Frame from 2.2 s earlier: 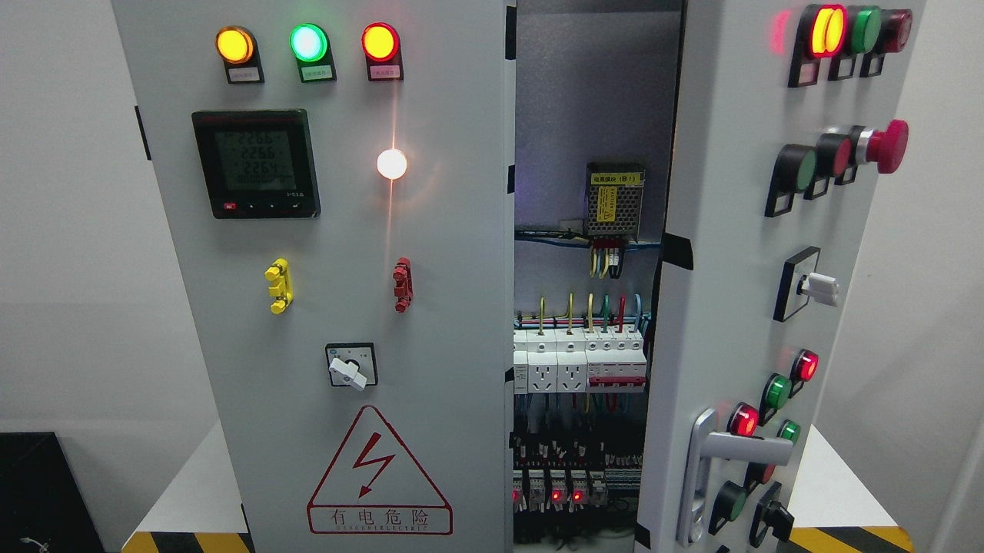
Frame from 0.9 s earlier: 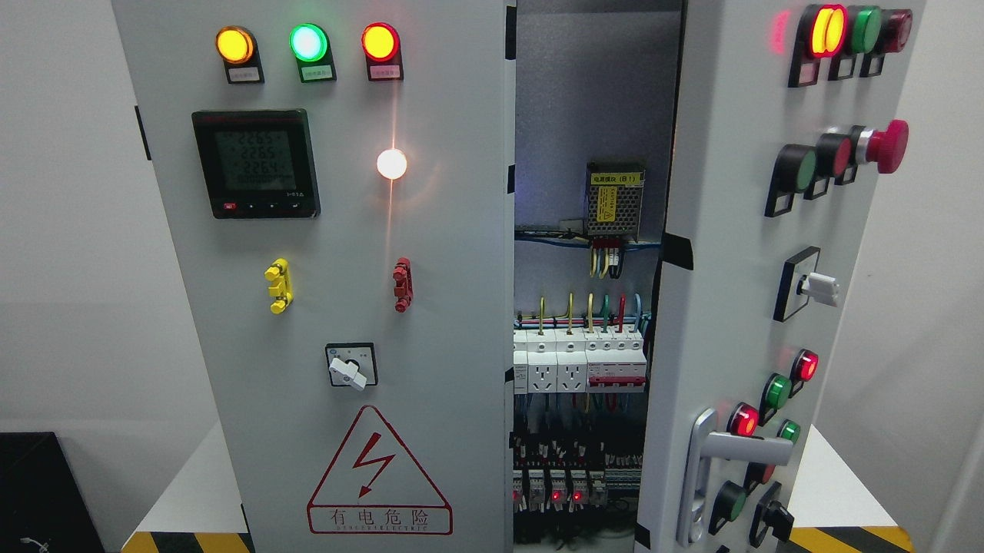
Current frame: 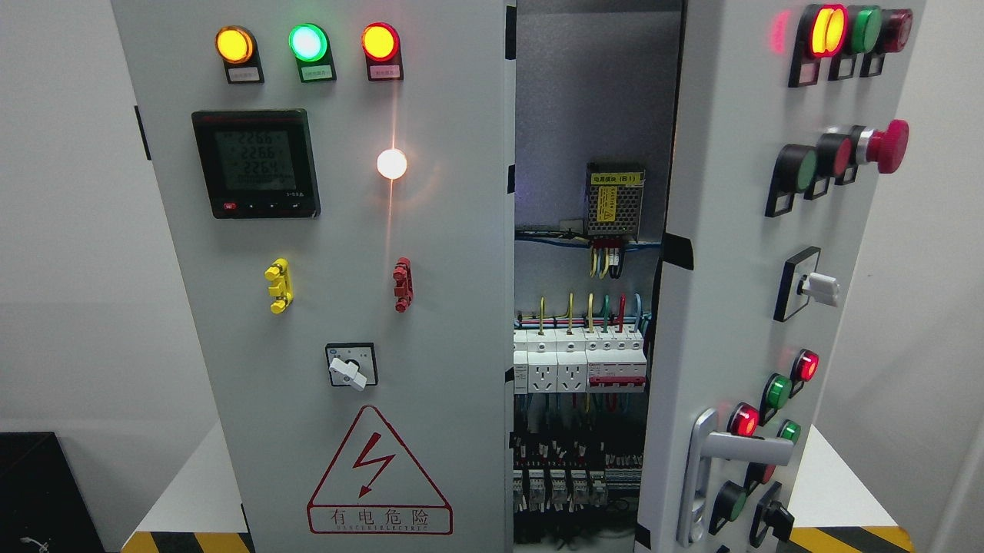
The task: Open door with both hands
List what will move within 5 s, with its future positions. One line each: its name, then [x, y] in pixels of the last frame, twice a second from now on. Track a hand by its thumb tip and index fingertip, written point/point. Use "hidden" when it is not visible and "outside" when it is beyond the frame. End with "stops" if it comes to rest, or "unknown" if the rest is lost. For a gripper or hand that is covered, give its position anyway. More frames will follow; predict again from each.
left hand: outside outside outside outside [434, 544]/[507, 496] [447, 498]/[526, 449] [467, 424]/[559, 379] [484, 352]/[591, 317] [512, 298]/[620, 275] [557, 269]/[647, 267] [593, 255]/[672, 266]

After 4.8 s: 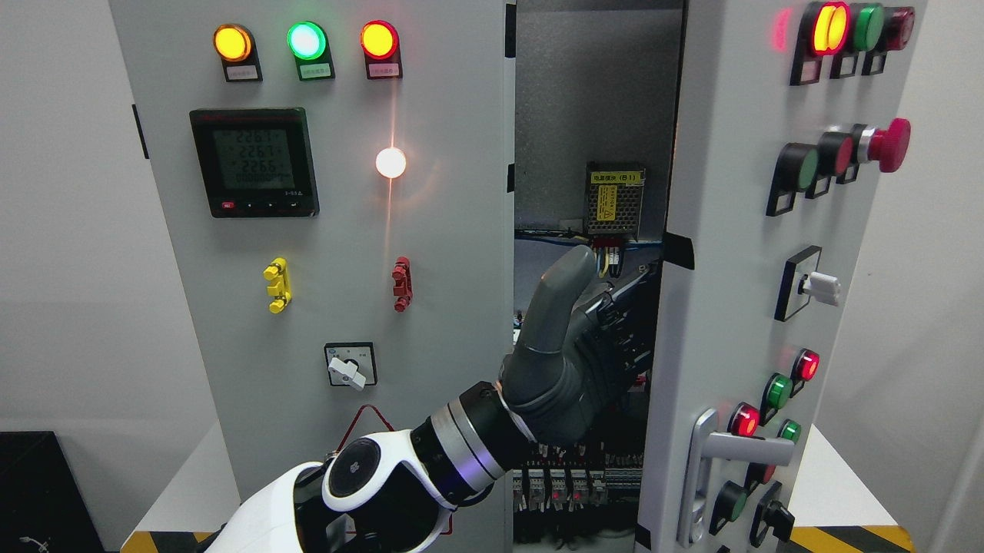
grey cabinet door with handle and buttons: [769, 273] [786, 273] [802, 273] [842, 276] [897, 280] [908, 282] [912, 285] stops
left hand: [584, 252]/[663, 263] [608, 259]/[688, 271] [632, 266]/[713, 280] [679, 275]/[788, 281] [768, 293]/[909, 307] [875, 305]/[971, 322] [954, 316]/[982, 346] [982, 336]/[982, 374] [982, 353]/[982, 395] [982, 364]/[982, 406] [952, 382]/[966, 412]

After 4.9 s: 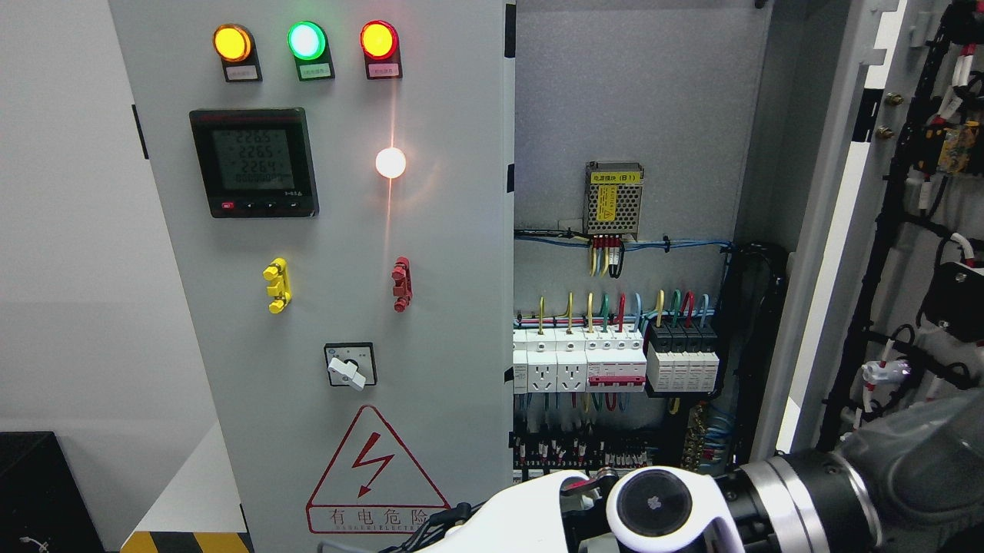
left hand: [982, 378]/[982, 410] [806, 399]/[887, 421] [623, 432]/[764, 442] outside outside outside outside outside outside outside outside

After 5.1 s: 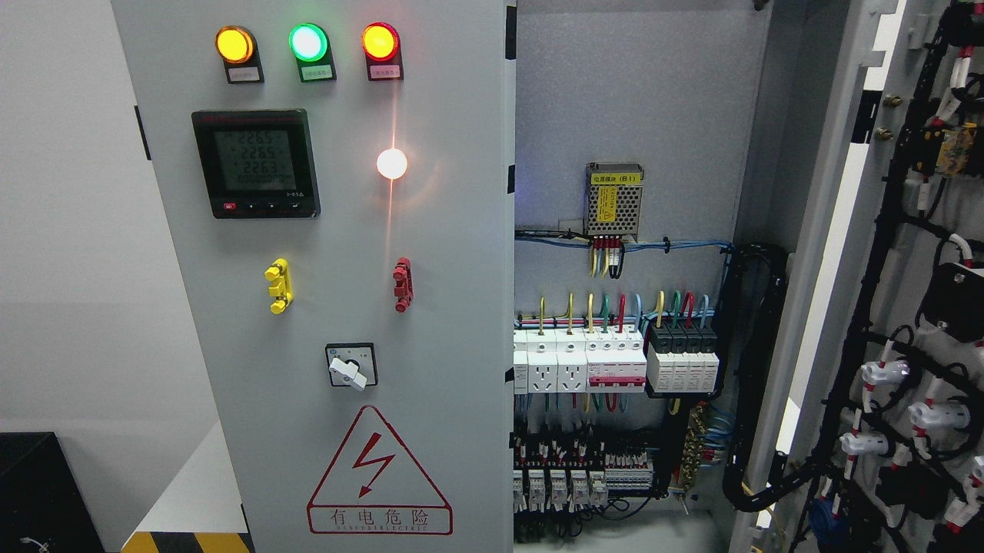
right hand: outside outside outside outside outside outside outside [650, 540]/[618, 472] [618, 474]/[588, 403] [594, 412]/[566, 356] [573, 367]/[548, 326]

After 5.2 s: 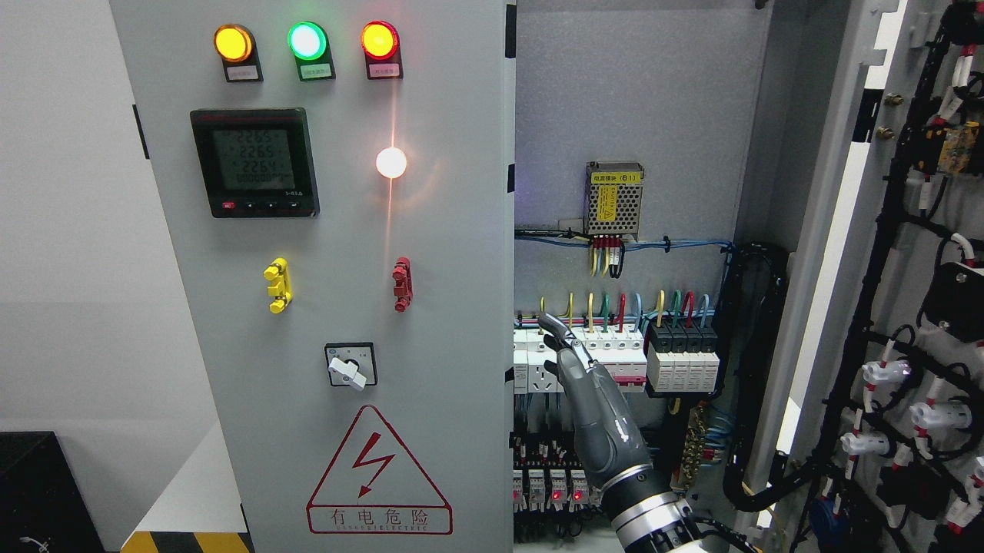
right hand: [564, 353]/[541, 318] [559, 332]/[538, 303] [559, 322]/[537, 300] [552, 316]/[527, 298] [556, 306]/[525, 291] [570, 299]/[533, 288] [569, 301]/[526, 289] [567, 303]/[520, 290] [564, 300]/[512, 289] stops

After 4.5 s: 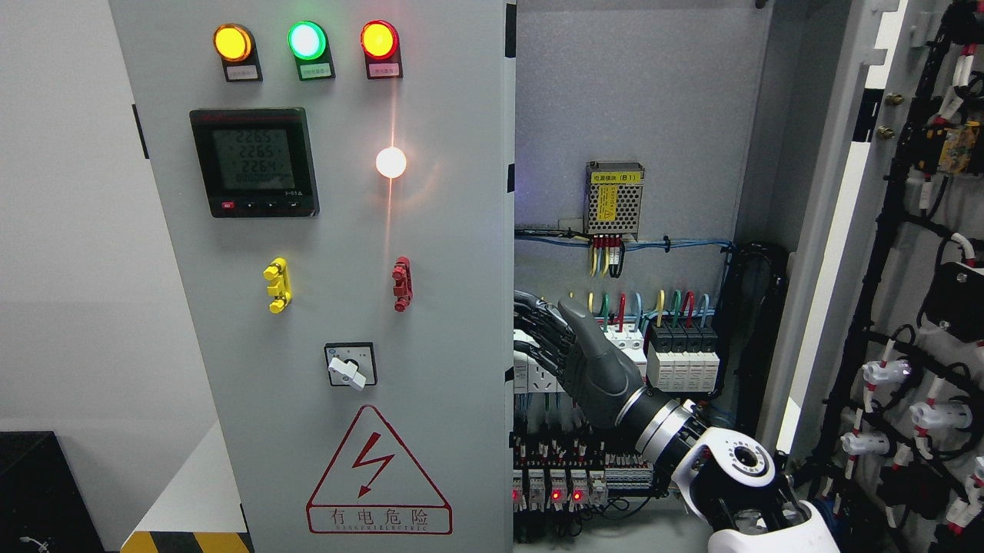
right hand: [561, 301]/[507, 293] [559, 299]/[506, 291] [557, 297]/[505, 289] [552, 294]/[501, 290] [550, 291]/[499, 288] [547, 289]/[497, 289] stops

